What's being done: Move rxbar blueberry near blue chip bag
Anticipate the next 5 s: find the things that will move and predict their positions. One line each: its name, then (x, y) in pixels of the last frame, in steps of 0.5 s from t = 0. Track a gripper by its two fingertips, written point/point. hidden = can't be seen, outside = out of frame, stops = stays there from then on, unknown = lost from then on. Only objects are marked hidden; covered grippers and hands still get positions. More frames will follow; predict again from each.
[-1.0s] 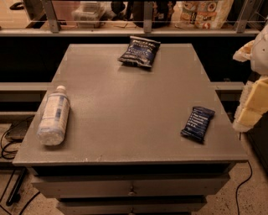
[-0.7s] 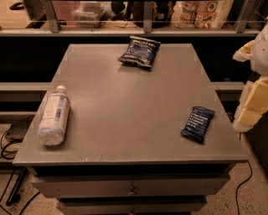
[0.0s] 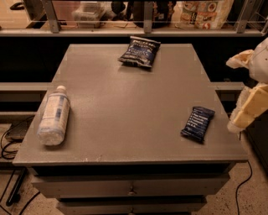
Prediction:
dark blue rxbar blueberry bar: (198, 123) (198, 123) (198, 123) (198, 123) (198, 123) (198, 123) (198, 124) (197, 125) (196, 126) (195, 120) (193, 115)
white robot gripper with yellow fingers: (232, 129)/(227, 63) (220, 132)/(218, 71) (214, 134)/(214, 75) (207, 137)/(211, 81) (202, 140)/(210, 86) (198, 143)/(208, 91) (195, 143)/(205, 97) (192, 142)/(200, 104) (190, 141)/(196, 111) (189, 135)/(193, 107) (188, 129)/(191, 104)

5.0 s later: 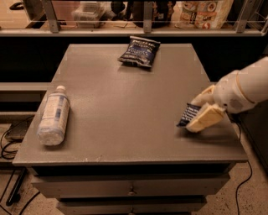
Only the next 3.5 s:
dark blue rxbar blueberry bar: (193, 115) (191, 90) (190, 71) (177, 62) (165, 53) (156, 46) (156, 43) (158, 40)
white robot gripper with yellow fingers: (188, 129)/(191, 104) (186, 103)/(189, 79) (186, 84)/(189, 60) (173, 74)/(178, 52) (160, 64)/(167, 44) (151, 56)/(160, 38) (150, 52)/(161, 36) (151, 48)/(163, 33)

